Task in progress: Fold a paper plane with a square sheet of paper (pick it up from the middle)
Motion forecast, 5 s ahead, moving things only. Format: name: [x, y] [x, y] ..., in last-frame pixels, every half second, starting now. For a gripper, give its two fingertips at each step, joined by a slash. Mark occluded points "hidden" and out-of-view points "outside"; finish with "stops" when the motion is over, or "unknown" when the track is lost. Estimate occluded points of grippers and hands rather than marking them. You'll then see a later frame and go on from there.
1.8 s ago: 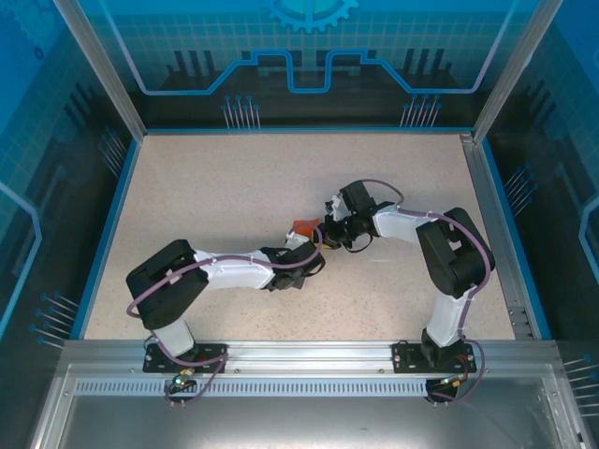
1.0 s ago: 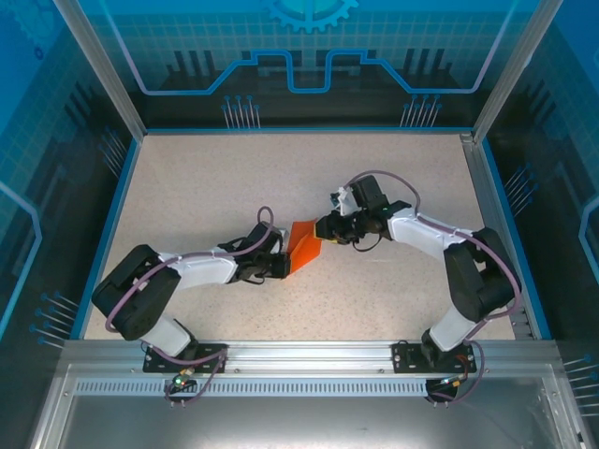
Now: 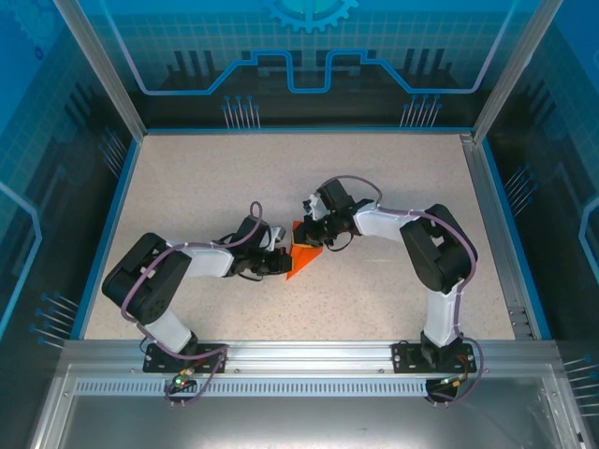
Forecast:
robot's left gripper: [292, 267]/[292, 267] [292, 266]/[292, 266] [293, 266]/[293, 266] [293, 266]/[294, 266] [294, 267]/[294, 267] [293, 266]/[296, 265] [290, 269]/[293, 267] [291, 270]/[291, 269] [292, 273]/[292, 273] [288, 271]/[291, 270] [297, 256]/[299, 255]

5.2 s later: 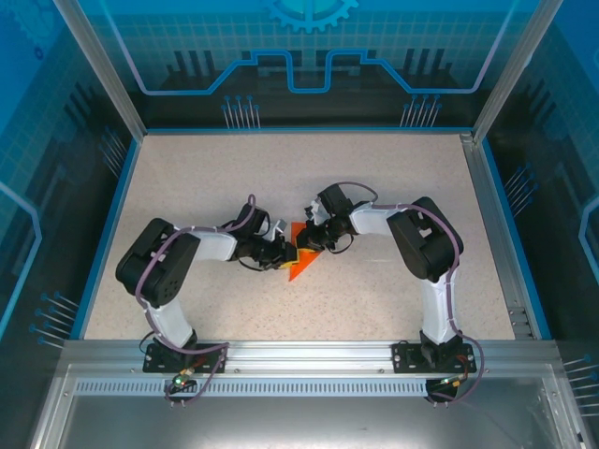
robot's left gripper: [297, 262]/[299, 261] [296, 267]/[299, 265] [294, 276]/[297, 276] [292, 282]/[294, 281] [289, 280]/[291, 280] [295, 264]/[298, 263] stops
robot's right gripper: [297, 249]/[299, 250] [297, 249]/[298, 250] [297, 249]/[298, 250] [297, 249]/[298, 250] [297, 249]/[298, 250] [297, 249]/[298, 250] [297, 249]/[298, 250] [299, 251]/[300, 252] [302, 249]/[303, 249] [308, 238]/[309, 238] [312, 228]/[313, 228]

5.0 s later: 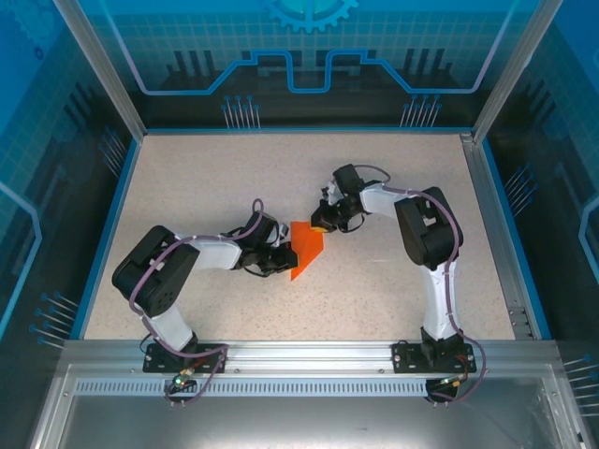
robot's right gripper: [312, 227]/[313, 228] [324, 211]/[325, 212] [306, 240]/[307, 240] [302, 253]/[303, 253] [302, 250]/[303, 250] [307, 240]/[308, 240] [310, 230]/[311, 230] [313, 222]/[314, 223] [315, 218]/[316, 219] [322, 212]/[322, 213] [319, 218]/[319, 218]

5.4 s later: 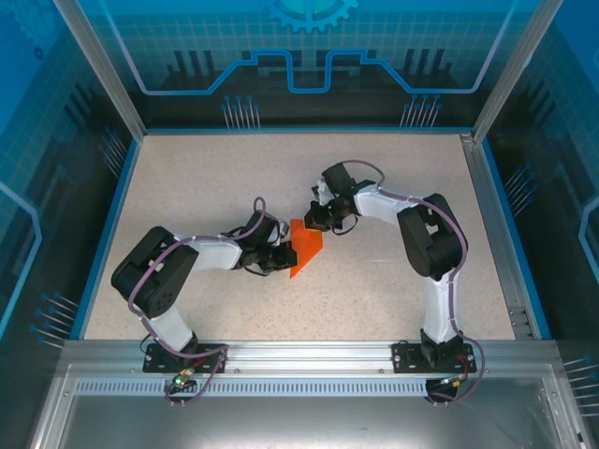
robot's left gripper: [295, 264]/[295, 264] [295, 264]/[295, 264] [295, 264]/[295, 264] [295, 264]/[295, 264] [293, 266]/[293, 266] [295, 256]/[299, 255] [296, 261]/[298, 261] [289, 272]/[292, 271] [283, 279]/[286, 278] [294, 272]/[298, 271] [291, 279]/[293, 278]
robot's right gripper: [306, 228]/[306, 228] [312, 223]/[312, 223] [317, 213]/[318, 213] [311, 215]/[312, 215] [305, 239]/[305, 239] stops

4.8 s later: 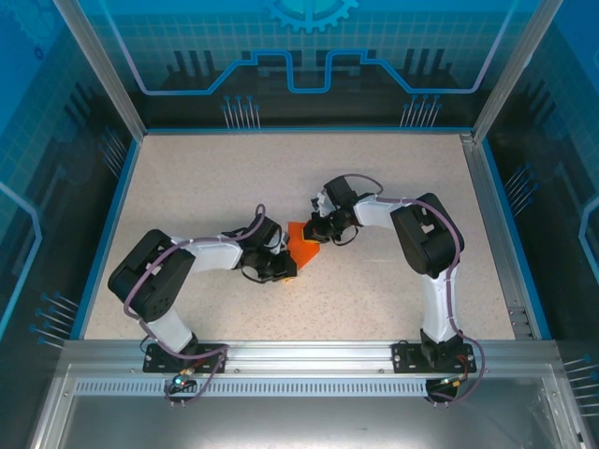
orange folded paper: [301, 247] [301, 247] [301, 247] [301, 247] [300, 248] [297, 252] [295, 257] stops
robot's left gripper: [293, 277]/[295, 277] [283, 282]/[286, 281] [277, 267]/[281, 266] [276, 267]/[280, 266] [277, 272]/[282, 271] [284, 266]/[287, 265] [291, 250]/[294, 249] [285, 262]/[286, 262] [284, 268]/[284, 268] stops
robot's right gripper: [304, 240]/[304, 240] [304, 240]/[304, 240] [304, 241]/[304, 241] [303, 241]/[303, 241] [302, 241]/[302, 241] [300, 246]/[301, 246] [299, 254]/[300, 254] [296, 253]/[297, 253] [297, 253]/[298, 253] [292, 240]/[293, 240] [302, 247]/[302, 247]

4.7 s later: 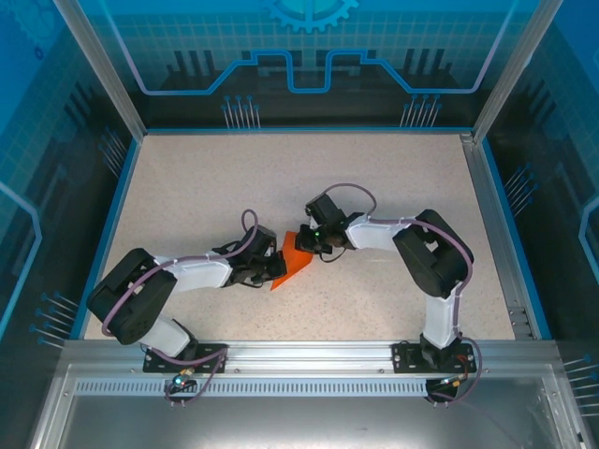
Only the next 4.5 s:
robot's left gripper: [283, 270]/[283, 270] [283, 271]/[283, 271] [280, 274]/[281, 274] [276, 278]/[277, 278] [275, 279]/[276, 279] [275, 279]/[277, 279] [276, 275]/[280, 275] [273, 262]/[280, 261] [266, 261]/[277, 258] [275, 266]/[281, 264]
robot's right gripper: [297, 246]/[298, 246] [304, 246]/[305, 246] [309, 237]/[310, 237] [293, 242]/[294, 243] [296, 244]/[298, 244] [296, 245]/[298, 245] [305, 238]/[310, 239] [323, 237]/[330, 238] [320, 265]/[328, 267] [311, 278]/[319, 280]

